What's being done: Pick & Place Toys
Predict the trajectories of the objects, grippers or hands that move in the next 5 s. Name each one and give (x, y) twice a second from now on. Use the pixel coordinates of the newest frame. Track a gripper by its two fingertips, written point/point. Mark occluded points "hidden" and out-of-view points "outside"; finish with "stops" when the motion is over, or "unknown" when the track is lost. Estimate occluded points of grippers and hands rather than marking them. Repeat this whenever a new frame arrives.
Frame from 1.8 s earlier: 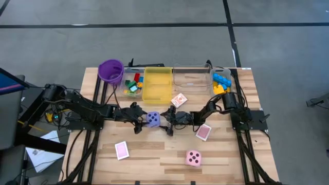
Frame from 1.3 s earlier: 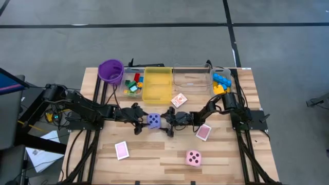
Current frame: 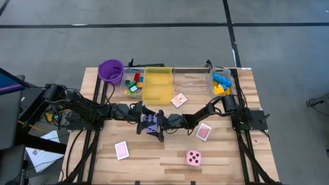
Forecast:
purple foam die: (150, 123) (149, 122) (148, 120) (148, 119) (149, 117) (156, 108) (165, 88) (167, 77) (158, 74) (154, 81) (153, 84)
robot's left gripper: (155, 116)/(156, 125) (154, 113)/(153, 123) (151, 111)/(151, 121) (152, 108)/(151, 118) (153, 104)/(152, 115) (136, 94)/(137, 105) (132, 98)/(135, 107) (132, 97)/(136, 106) (132, 98)/(136, 106) (133, 99)/(136, 107) (155, 113)/(155, 123)
robot's right gripper: (146, 131)/(147, 119) (144, 130)/(145, 118) (143, 128)/(144, 115) (143, 127)/(144, 115) (143, 127)/(144, 115) (146, 120)/(147, 107) (157, 89)/(168, 81) (160, 85)/(169, 79) (160, 90)/(167, 84) (155, 108)/(160, 98) (174, 120)/(180, 108)

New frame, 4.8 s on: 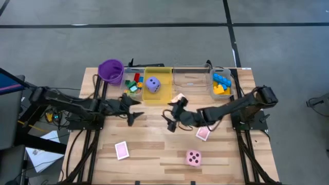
pink foam die: (193, 158) (193, 158) (194, 158) (194, 158) (193, 159) (178, 154) (166, 149) (163, 146) (158, 139) (154, 135) (154, 135)
robot's left gripper: (141, 103)/(144, 112) (166, 127)/(165, 137) (188, 145)/(186, 157) (187, 145)/(185, 157) (184, 142)/(182, 155) (173, 139)/(172, 151) (155, 134)/(155, 146) (151, 141)/(151, 153) (146, 139)/(146, 150) (145, 134)/(145, 146) (148, 124)/(151, 135)
robot's right gripper: (162, 115)/(168, 104) (187, 128)/(192, 116) (192, 143)/(196, 129) (204, 159)/(207, 147) (202, 167)/(205, 156) (176, 153)/(179, 142) (177, 158)/(177, 146) (168, 151)/(169, 139) (164, 134)/(168, 123) (171, 141)/(174, 129) (167, 139)/(170, 128)

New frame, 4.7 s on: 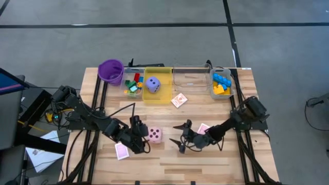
robot's left gripper: (147, 128)/(149, 140) (149, 122)/(152, 133) (149, 123)/(152, 134) (148, 124)/(150, 134) (147, 124)/(150, 134) (140, 126)/(142, 136) (141, 129)/(142, 130) (145, 132)/(145, 132) (148, 135)/(148, 135) stops
robot's right gripper: (170, 139)/(173, 128) (166, 138)/(169, 127) (165, 145)/(166, 132) (164, 142)/(166, 129) (160, 142)/(162, 129) (160, 142)/(162, 129) (159, 142)/(162, 129) (159, 142)/(162, 129) (158, 142)/(160, 129) (158, 143)/(161, 130) (158, 139)/(162, 127)

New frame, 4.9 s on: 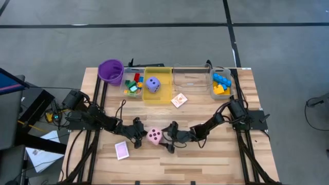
pink foam die: (155, 136) (154, 129) (154, 126) (154, 128) (155, 132) stops
robot's right gripper: (158, 139)/(162, 127) (163, 128)/(169, 117) (164, 132)/(169, 120) (160, 139)/(162, 126) (163, 153)/(161, 139) (163, 153)/(161, 139) (167, 148)/(167, 135) (162, 138)/(166, 126) (161, 139)/(163, 126) (161, 141)/(163, 129) (159, 141)/(161, 128)

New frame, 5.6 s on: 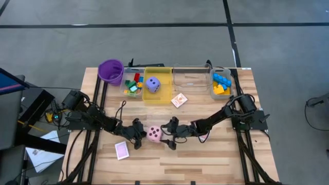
robot's right gripper: (159, 139)/(162, 126) (162, 143)/(163, 130) (159, 145)/(160, 131) (160, 139)/(163, 126) (165, 128)/(171, 117) (165, 136)/(169, 123) (162, 147)/(162, 133) (164, 143)/(166, 130) (161, 142)/(163, 129) (162, 146)/(162, 133) (163, 149)/(162, 135)

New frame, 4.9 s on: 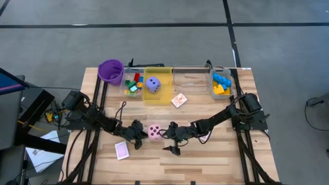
robot's left gripper: (148, 137)/(148, 137) (143, 138)/(143, 138) (144, 131)/(144, 131) (146, 127)/(146, 127) (146, 130)/(146, 130) (147, 130)/(147, 130) (147, 126)/(147, 126) (146, 126)/(146, 126) (145, 131)/(145, 131) (146, 128)/(146, 128) (148, 125)/(148, 125)
robot's right gripper: (162, 149)/(162, 135) (163, 149)/(163, 135) (162, 149)/(163, 135) (162, 149)/(163, 135) (162, 148)/(162, 135) (162, 148)/(162, 135) (162, 149)/(162, 135) (164, 141)/(166, 128) (161, 137)/(162, 124) (160, 136)/(160, 123) (159, 135)/(160, 122)

